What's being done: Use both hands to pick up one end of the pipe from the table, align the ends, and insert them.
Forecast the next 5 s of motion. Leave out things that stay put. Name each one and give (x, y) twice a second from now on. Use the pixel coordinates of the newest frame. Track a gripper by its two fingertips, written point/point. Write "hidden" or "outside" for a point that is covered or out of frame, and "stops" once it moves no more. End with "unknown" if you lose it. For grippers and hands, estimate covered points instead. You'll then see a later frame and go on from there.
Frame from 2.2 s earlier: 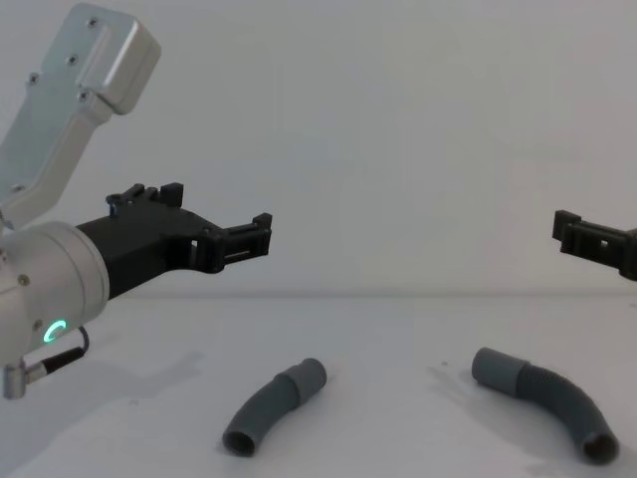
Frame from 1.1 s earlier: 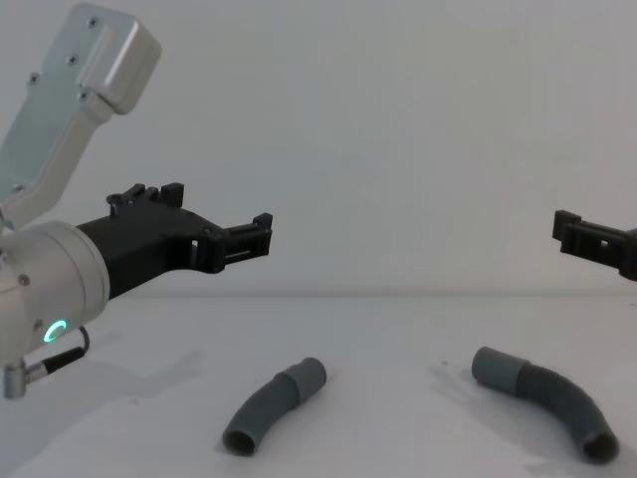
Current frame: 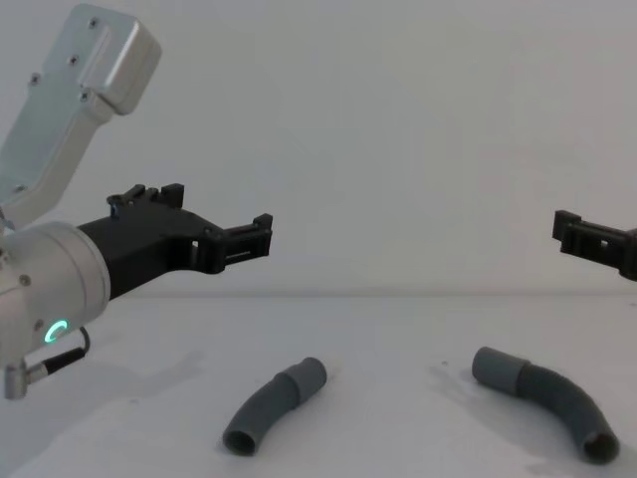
robot's left gripper: (183, 192)/(266, 226) (199, 227)/(279, 259) (228, 267)/(306, 302) (246, 294)/(324, 332) (242, 319)/(324, 354) (239, 344)/(322, 378) (238, 365)/(321, 400) (246, 369)/(326, 404) (252, 373)/(331, 406) (256, 376)/(336, 408) (264, 379)/(336, 405)
robot's right gripper: (559, 216)/outside (547, 234)/(635, 219) (532, 298)/(614, 274) (536, 337)/(615, 310) (538, 347)/(615, 318) stops

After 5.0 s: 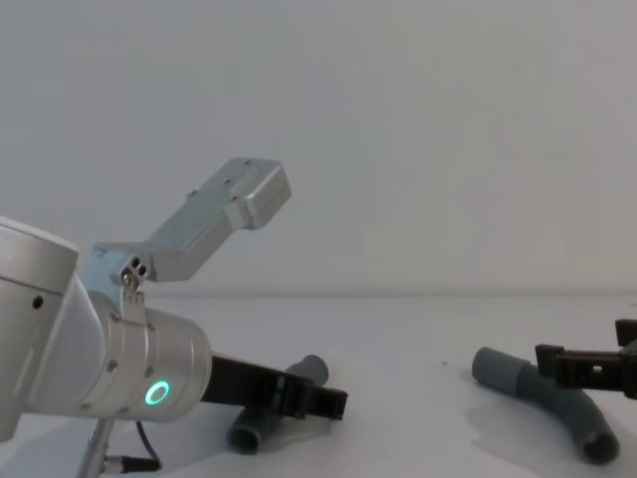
robot's left gripper: (264, 379)/(336, 405) (282, 385)/(319, 397) stops
robot's right gripper: (539, 351)/(616, 323) (539, 351)/(616, 323) (539, 351)/(616, 323) (539, 351)/(616, 323) (539, 351)/(616, 323) (555, 360)/(631, 330) (552, 367)/(626, 337) (528, 372)/(601, 344) (511, 384)/(585, 358) (499, 388)/(574, 366) (495, 390)/(571, 368)

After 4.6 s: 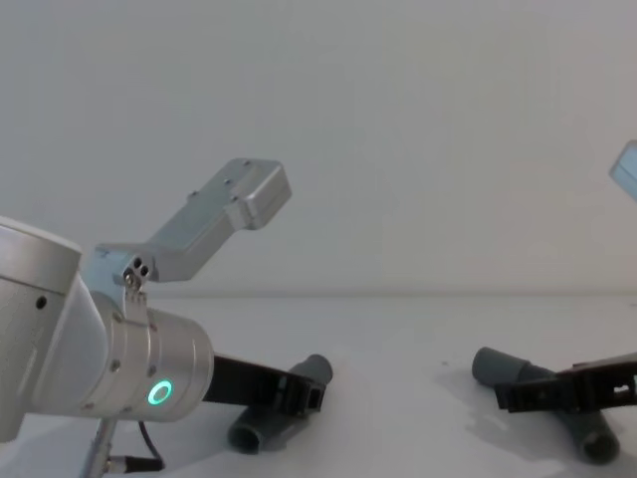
gray hose with white connector: (285, 397) (285, 397) (285, 397) (285, 397) (285, 397) (285, 397) (285, 397) (289, 395) (302, 355) (319, 306) (335, 287)
gray hose with wide cuff: (553, 394) (553, 394) (553, 395) (552, 395) (551, 396) (549, 396) (547, 396) (546, 392) (559, 350) (578, 293) (589, 259)
robot's left gripper: (286, 386)/(314, 396) (286, 386)/(314, 397) (286, 386)/(314, 396) (286, 386)/(314, 396) (286, 386)/(314, 396) (286, 387)/(314, 397) (286, 386)/(314, 397) (288, 385)/(316, 395) (304, 345)/(331, 357) (328, 289)/(354, 305) (349, 275)/(374, 293)
robot's right gripper: (497, 388)/(572, 366) (495, 390)/(571, 369) (495, 394)/(572, 373) (502, 394)/(566, 377) (521, 390)/(550, 382) (531, 388)/(543, 385) (532, 388)/(543, 385) (530, 384)/(542, 381) (540, 338)/(551, 334) (565, 281)/(574, 276) (584, 252)/(591, 242)

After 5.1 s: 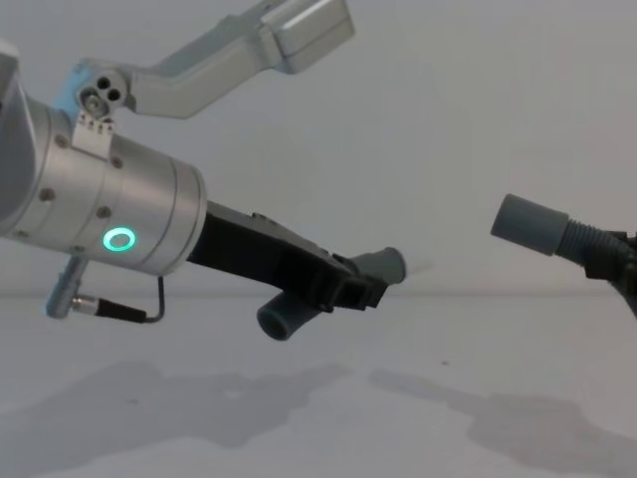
gray hose with white connector: (338, 285) (342, 283) (347, 284) (356, 288) (358, 294) (354, 294) (369, 300) (379, 305) (387, 310) (394, 312) (398, 314)
gray hose with wide cuff: (591, 254) (598, 273) (603, 290) (603, 299) (601, 294) (611, 293) (618, 298) (622, 306) (626, 306) (626, 307) (622, 313)
robot's left gripper: (352, 275)/(376, 294) (357, 278)/(378, 298) (361, 277)/(379, 300) (374, 285)/(391, 308) (377, 291)/(392, 315) (372, 292)/(389, 315) (387, 298)/(404, 321) (394, 304)/(412, 328) (402, 308)/(420, 332) (408, 311)/(427, 335) (412, 311)/(430, 335)
robot's right gripper: (586, 251)/(592, 241) (598, 274)/(600, 260) (605, 303)/(605, 286) (600, 308)/(600, 290) (597, 303)/(598, 285) (610, 302)/(610, 285) (619, 306)/(619, 288) (622, 318)/(622, 300) (626, 317)/(625, 299) (628, 317)/(627, 298) (623, 325)/(622, 307)

